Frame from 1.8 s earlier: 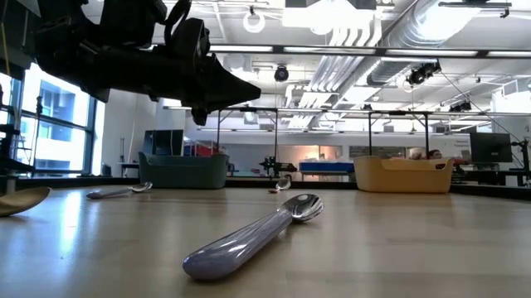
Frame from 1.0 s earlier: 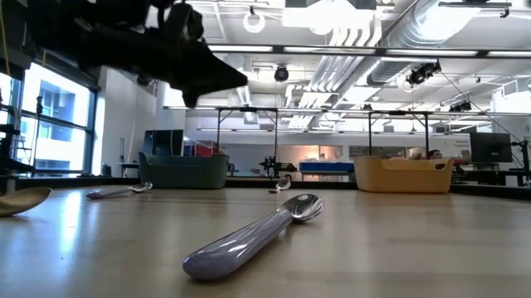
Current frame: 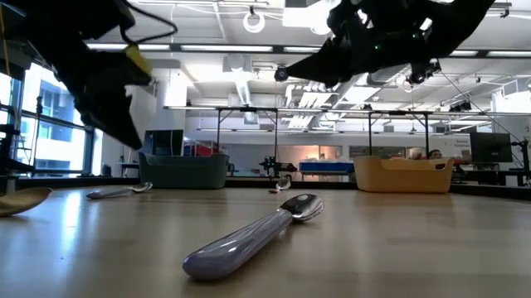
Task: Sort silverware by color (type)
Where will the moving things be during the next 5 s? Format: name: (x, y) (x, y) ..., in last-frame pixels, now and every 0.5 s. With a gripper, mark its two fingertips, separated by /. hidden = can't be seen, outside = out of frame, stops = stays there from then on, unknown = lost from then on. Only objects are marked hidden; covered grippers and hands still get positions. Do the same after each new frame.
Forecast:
lavender-handled spoon: (119, 191) (119, 191) (139, 190) (137, 190) (128, 190) (117, 189) (111, 188) (109, 188) (113, 187) (132, 182) (156, 166)
robot's left gripper: (140, 147)/(141, 147) (112, 184)/(120, 183) (132, 183)/(142, 183) (137, 187)/(149, 187) (137, 190)/(140, 191) (160, 146)/(160, 146) (150, 145)/(152, 145) (128, 175)/(136, 176) (114, 189)/(119, 191) (140, 176)/(141, 176) (180, 114)/(180, 114)
robot's right gripper: (286, 71)/(286, 71) (289, 81)/(289, 81) (288, 80)/(288, 80) (288, 81)/(288, 81) (289, 83)/(289, 83) (289, 84)/(289, 84) (291, 88)/(291, 88) stops

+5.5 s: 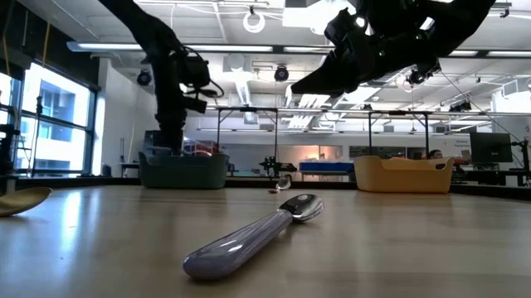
gold spoon: (18, 202) (18, 202) (18, 202) (18, 202) (18, 202) (18, 202) (19, 202) (20, 203) (22, 203) (21, 202) (62, 171)
robot's left gripper: (177, 150)/(177, 151) (180, 167)/(181, 167) (185, 146)/(187, 147) (149, 102)/(150, 100) (7, 96)/(6, 95) outside outside outside outside outside (23, 177)/(23, 177)
robot's right gripper: (291, 90)/(291, 90) (291, 90)/(291, 90) (291, 90)/(291, 90) (293, 97)/(293, 97) (284, 66)/(284, 66) (284, 68)/(284, 68) (287, 84)/(287, 84) (286, 83)/(286, 83) (288, 87)/(288, 87) (287, 85)/(287, 85) (289, 92)/(289, 92)

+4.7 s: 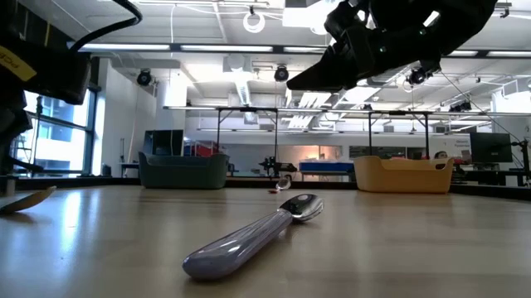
gold spoon: (21, 201) (105, 140) (213, 63) (226, 46) (229, 47) (286, 77) (350, 115) (379, 155) hidden hidden hidden
robot's left gripper: outside (128, 118)/(128, 118) (224, 45)/(224, 45) (233, 27)/(233, 27) (233, 25)/(233, 25) (231, 42)/(236, 34) (224, 67)/(228, 62) (223, 67)/(226, 63) (223, 67)/(226, 63) (223, 68)/(226, 63) (221, 83)/(223, 79)
robot's right gripper: (287, 86)/(287, 86) (288, 90)/(288, 90) (269, 59)/(269, 65) (225, 34)/(230, 46) (220, 50)/(220, 51) (249, 50)/(249, 51) (354, 122)/(354, 122) (388, 157)/(388, 157) (402, 167)/(402, 167) (403, 174)/(403, 173) (394, 158)/(395, 156)

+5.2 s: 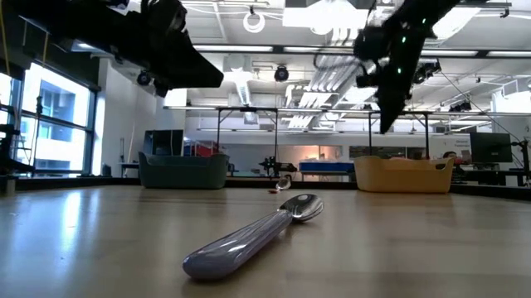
thin red-handled spoon: (280, 185) (280, 185) (280, 185) (280, 185) (281, 185) (292, 189) (274, 190) (272, 191) (272, 191) (276, 180) (287, 151)
robot's left gripper: (221, 82)/(223, 77) (208, 75)/(208, 68) (247, 123)/(250, 121) (275, 170)/(285, 168) (264, 192)/(278, 193) (263, 201)/(264, 202) (246, 193)/(246, 193) (247, 174)/(247, 174) (241, 172)/(241, 172) (220, 160)/(220, 160) (204, 141)/(204, 141)
robot's right gripper: (384, 135)/(385, 134) (345, 99)/(345, 102) (310, 110)/(312, 110) (309, 99)/(309, 98) (311, 77)/(311, 77) (312, 76)/(312, 76) (326, 110)/(326, 110) (325, 148)/(331, 152) (301, 178)/(314, 185) (291, 188)/(297, 191) (288, 159)/(288, 159)

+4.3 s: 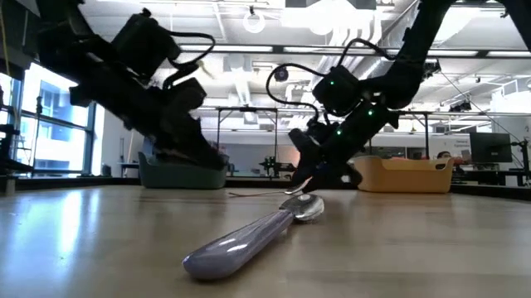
thin red-handled spoon: (272, 191) (283, 163) (293, 134) (438, 71) hidden hidden hidden hidden hidden hidden hidden
robot's left gripper: (224, 167)/(224, 167) (211, 148)/(211, 148) (200, 130)/(200, 130) (200, 126)/(200, 126) (200, 127)/(200, 127) (199, 128)/(199, 128) (199, 128)/(199, 128) (198, 131)/(198, 131) (196, 136)/(196, 136) stops
robot's right gripper: (291, 187)/(302, 192) (289, 182)/(290, 182) (315, 109)/(315, 109) (479, 64)/(479, 64) outside outside outside (406, 38)/(398, 49) (307, 107)/(306, 113) (277, 129)/(277, 138) (264, 114)/(265, 124)

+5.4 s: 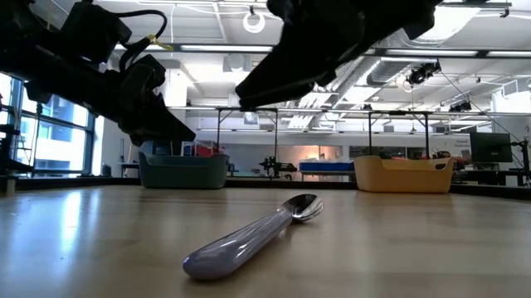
lavender-handled spoon: (252, 236) (252, 236) (252, 236) (252, 236) (248, 234) (228, 225) (229, 212) (248, 194) (253, 205) (250, 204) (235, 193)
robot's left gripper: (195, 138)/(195, 137) (193, 135)/(193, 135) (193, 135)/(193, 135) (193, 136)/(193, 135) (193, 136)/(193, 136) (193, 135)/(193, 135) (192, 135)/(192, 135) (192, 135)/(192, 135) (190, 138)/(190, 137) (190, 138)/(190, 138) (176, 135)/(172, 125)
robot's right gripper: (240, 93)/(242, 104) (233, 113)/(230, 122) (237, 140)/(231, 142) (253, 165)/(241, 168) (291, 190)/(256, 184) (278, 228)/(260, 219) (267, 216)/(266, 215) (273, 188)/(272, 188) (277, 191)/(273, 188) (272, 217)/(270, 214) (257, 201)/(257, 200)

